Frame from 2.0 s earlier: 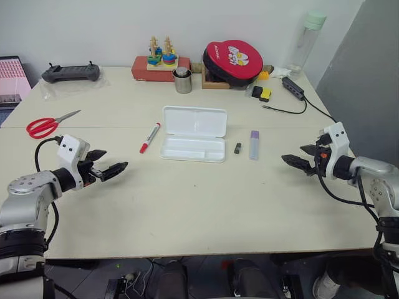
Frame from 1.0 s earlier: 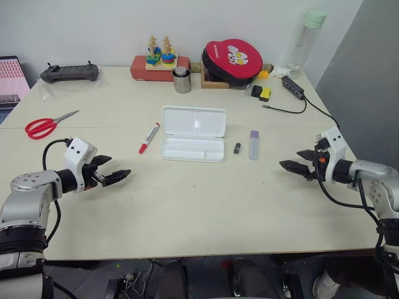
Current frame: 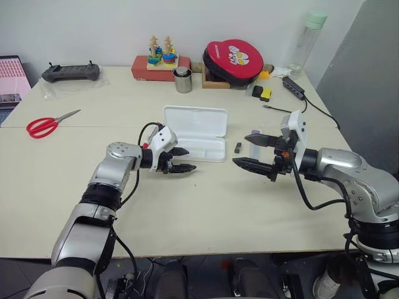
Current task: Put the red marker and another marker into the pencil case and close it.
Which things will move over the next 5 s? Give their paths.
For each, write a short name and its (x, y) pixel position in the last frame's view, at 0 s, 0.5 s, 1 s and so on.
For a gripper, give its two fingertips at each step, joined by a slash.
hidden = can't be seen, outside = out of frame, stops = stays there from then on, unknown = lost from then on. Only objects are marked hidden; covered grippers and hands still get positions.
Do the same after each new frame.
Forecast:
white plastic pencil case: (194, 134) (194, 133) (194, 133) (190, 133) (190, 138) (187, 160) (187, 160) (187, 160) (186, 152) (186, 160) (186, 161)
left gripper: (190, 153)/(196, 167) (193, 155)/(196, 160) (193, 156)/(195, 158) (191, 157)/(194, 162) (194, 163)/(196, 166) (185, 186)/(187, 190) (195, 154)/(198, 171) (138, 110)/(160, 118) (141, 125)/(161, 133) (158, 112)/(176, 125) (150, 107)/(169, 118)
right gripper: (244, 137)/(232, 159) (244, 136)/(231, 158) (245, 135)/(231, 157) (246, 134)/(232, 155) (247, 131)/(234, 154) (248, 131)/(236, 154) (246, 128)/(234, 152) (244, 98)/(227, 117) (239, 100)/(223, 120) (239, 103)/(223, 123) (239, 104)/(223, 124)

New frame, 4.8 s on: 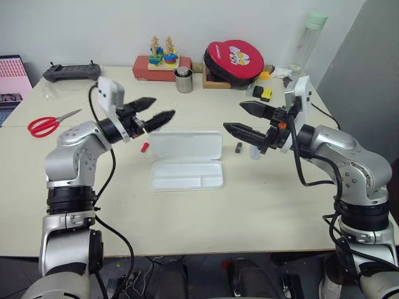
red and white marker: (150, 138) (150, 138) (150, 137) (147, 130) (165, 119) (183, 160) (186, 170) (187, 170) (186, 170) (184, 171) (183, 171)
translucent marker with purple cap: (254, 145) (254, 145) (254, 145) (254, 145) (254, 145) (254, 145) (254, 145) (254, 145) (247, 141) (229, 130) (199, 136)
left gripper: (156, 98)/(175, 111) (139, 120)/(159, 127) (138, 135)/(152, 138) (143, 136)/(148, 138) (157, 125)/(160, 129) (172, 157)/(174, 164) (178, 162)/(179, 172) (204, 138)/(212, 158) (212, 125)/(227, 148) (191, 136)/(207, 159) (164, 155)/(180, 177)
right gripper: (239, 104)/(223, 124) (239, 104)/(223, 124) (238, 103)/(222, 124) (238, 103)/(223, 125) (244, 105)/(231, 129) (243, 111)/(231, 137) (243, 122)/(229, 145) (256, 140)/(239, 152) (257, 145)/(241, 152) (240, 132)/(230, 141) (211, 135)/(207, 146)

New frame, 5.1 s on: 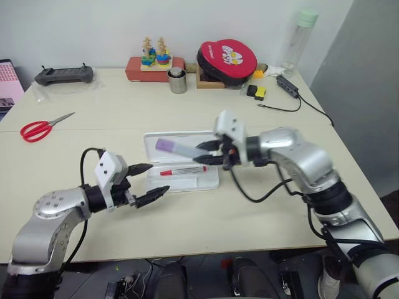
translucent marker with purple cap: (183, 150) (171, 183) (173, 180) (176, 181) (176, 183) stops
small black USB stick: hidden (237, 148) hidden hidden (238, 148) (235, 148) (237, 148) (226, 159) (216, 170) (208, 179) (208, 180)
left gripper: (153, 166)/(170, 186) (132, 180)/(152, 201) (132, 174)/(153, 194) (154, 157)/(174, 179) (185, 136)/(204, 157) (198, 116)/(218, 136) (202, 113)/(222, 132) (192, 123)/(210, 144) (183, 133)/(197, 155) (175, 141)/(188, 164) (148, 134)/(167, 151)
right gripper: (195, 147)/(193, 159) (180, 176)/(179, 188) (181, 174)/(180, 184) (190, 142)/(185, 162) (222, 117)/(208, 136) (243, 141)/(223, 145) (241, 146)/(233, 149) (230, 157)/(224, 161) (218, 168)/(214, 173) (210, 176)/(207, 183) (206, 148)/(203, 153)

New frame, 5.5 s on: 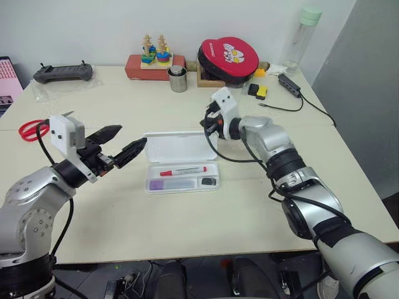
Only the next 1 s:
white plastic pencil case: (182, 163) (178, 177) (178, 179)
left gripper: (122, 126)/(147, 138) (128, 144)/(151, 159) (111, 136)/(137, 147)
right gripper: (203, 120)/(199, 123) (190, 165)/(188, 168) (210, 149)/(207, 155)

